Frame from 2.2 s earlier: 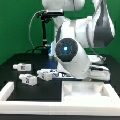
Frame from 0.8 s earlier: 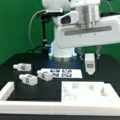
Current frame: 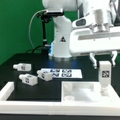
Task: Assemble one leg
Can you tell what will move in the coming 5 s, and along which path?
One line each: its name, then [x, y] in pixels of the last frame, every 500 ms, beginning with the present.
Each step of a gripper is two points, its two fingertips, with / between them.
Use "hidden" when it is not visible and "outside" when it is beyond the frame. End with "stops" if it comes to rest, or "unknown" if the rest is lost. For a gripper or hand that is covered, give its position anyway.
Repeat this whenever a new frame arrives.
white table leg with tags: [105, 75] [106, 76] [106, 82] [107, 86] [107, 88] [106, 88] [106, 88] stops
gripper: [98, 66]/[108, 66] [100, 68]/[110, 68] [100, 75]/[110, 75] [102, 79]/[112, 78] [101, 80]/[111, 80] [96, 80]/[116, 80] [95, 76]/[117, 75] [95, 81]/[117, 79] [99, 81]/[112, 81] [102, 80]/[110, 82] [103, 80]/[107, 82]

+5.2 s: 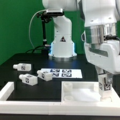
white table leg with tags: [105, 87] [107, 87] [107, 87] [107, 87] [107, 88] [108, 88] [109, 88] [108, 88] [105, 88] [106, 88] [106, 89]
gripper: [102, 80]/[108, 83] [98, 80]/[119, 82] [96, 81]/[118, 82] [102, 81]/[112, 82] [102, 82]/[109, 84] [104, 82]/[107, 85] [102, 80]/outside [92, 82]/[115, 83] [99, 82]/[109, 83] [100, 82]/[108, 85] [105, 82]/[108, 85]

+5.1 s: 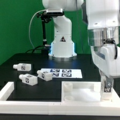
gripper: [105, 82]/[108, 86] [97, 82]/[114, 86] [95, 83]/[117, 85] [101, 83]/[110, 84] [102, 83]/[105, 86] [102, 81]/[107, 86] [99, 81]/[119, 85] [95, 84]/[117, 85] [101, 84]/[111, 86] [103, 84]/[108, 87] [103, 84]/[108, 88]

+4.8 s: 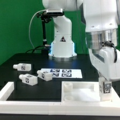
gripper: [104, 84]/[107, 87] [97, 85]/[115, 89] [95, 86]/[117, 87] [100, 86]/[111, 87] [102, 85]/[110, 88] [106, 86]/[109, 89] [96, 86]/[113, 90] [93, 86]/[115, 88] [97, 87]/[111, 88] [100, 86]/[108, 88] [104, 86]/[105, 89]

